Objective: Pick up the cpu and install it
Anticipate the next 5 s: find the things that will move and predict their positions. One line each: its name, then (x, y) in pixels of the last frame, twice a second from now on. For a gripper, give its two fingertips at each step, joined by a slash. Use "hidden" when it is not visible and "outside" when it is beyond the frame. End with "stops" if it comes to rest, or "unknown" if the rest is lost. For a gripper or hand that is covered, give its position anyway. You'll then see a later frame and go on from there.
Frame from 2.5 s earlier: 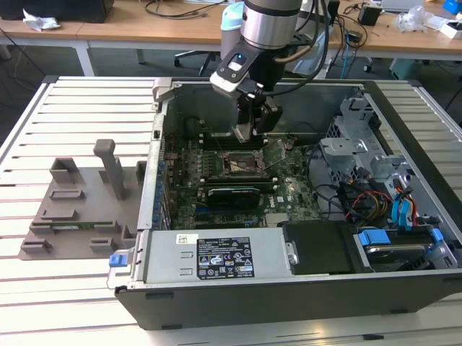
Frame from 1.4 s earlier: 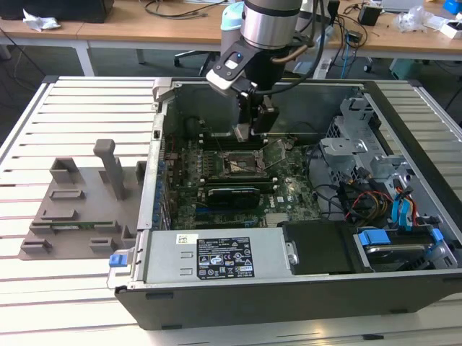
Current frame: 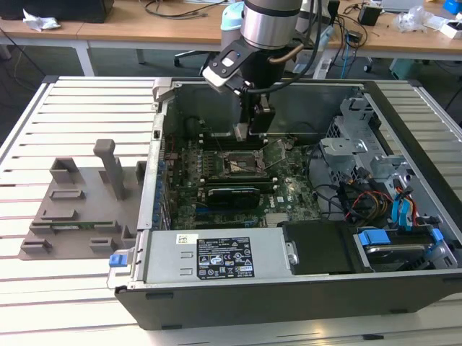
silver square CPU: (241, 132) (241, 132) (240, 132) (240, 133) (240, 133) (240, 134) (239, 136) (239, 139) stops
gripper: (250, 141)/(245, 126) (250, 141)/(246, 126) (250, 141)/(246, 126) (249, 142)/(245, 126) (249, 143)/(245, 127) (249, 144)/(245, 128) (248, 144)/(244, 128) (248, 148)/(244, 132) stops

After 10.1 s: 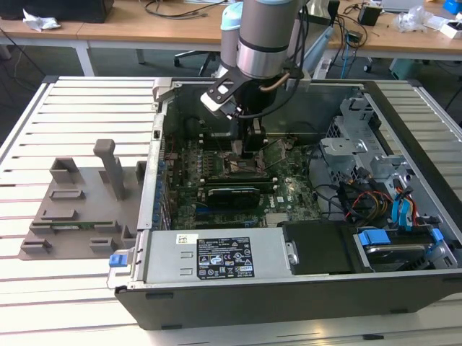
silver square CPU: (237, 148) (237, 148) (237, 149) (237, 150) (237, 151) (237, 151) (237, 152) (237, 154) (237, 155) stops
gripper: (246, 157)/(242, 142) (245, 158)/(242, 143) (245, 158)/(242, 143) (245, 159)/(242, 144) (245, 159)/(242, 144) (245, 160)/(242, 145) (245, 161)/(242, 146) (245, 162)/(242, 147) (245, 164)/(242, 149) stops

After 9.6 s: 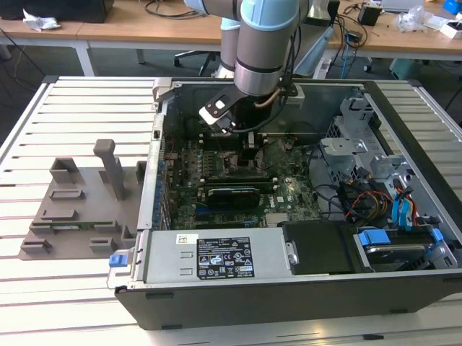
gripper: (243, 167)/(241, 151) (242, 164)/(241, 159) (242, 164)/(242, 164) (243, 164)/(243, 164) (247, 164)/(247, 164) (248, 161)/(248, 161) (249, 156)/(249, 156) (249, 152)/(249, 152) (250, 149)/(250, 149) (250, 146)/(250, 145) (251, 142)/(251, 142)

